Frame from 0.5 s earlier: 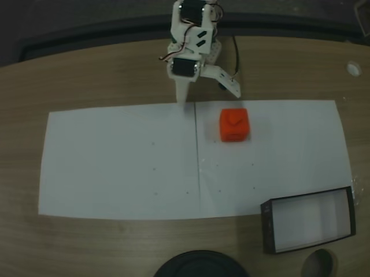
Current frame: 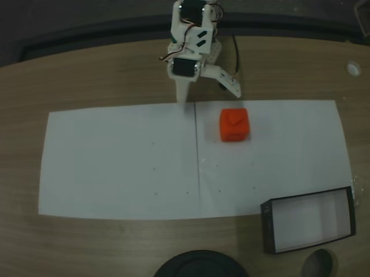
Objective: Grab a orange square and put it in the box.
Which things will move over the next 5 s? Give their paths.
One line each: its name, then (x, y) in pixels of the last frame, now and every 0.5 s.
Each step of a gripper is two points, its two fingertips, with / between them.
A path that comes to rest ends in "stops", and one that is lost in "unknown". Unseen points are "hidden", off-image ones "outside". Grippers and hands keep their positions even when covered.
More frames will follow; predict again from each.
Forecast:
orange cube: (234, 125) (234, 125) (234, 125) (234, 125) (234, 125) (235, 125) (258, 146) (311, 185) (327, 209) (323, 212) (324, 211)
gripper: (182, 108)/(182, 108) (179, 114)/(179, 114) (206, 91)/(207, 90) (243, 98)/(252, 121) (239, 110)/(247, 134) (238, 118)/(246, 140) (254, 143)/(259, 154) (343, 151)/(356, 153) (338, 204)/(348, 212) (328, 199)/(341, 213) (309, 179)/(309, 180)

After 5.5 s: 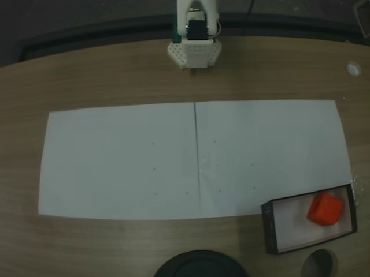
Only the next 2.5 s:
gripper: outside outside outside (178, 79)/(178, 78) (207, 117)/(207, 117) (206, 115)/(206, 115)

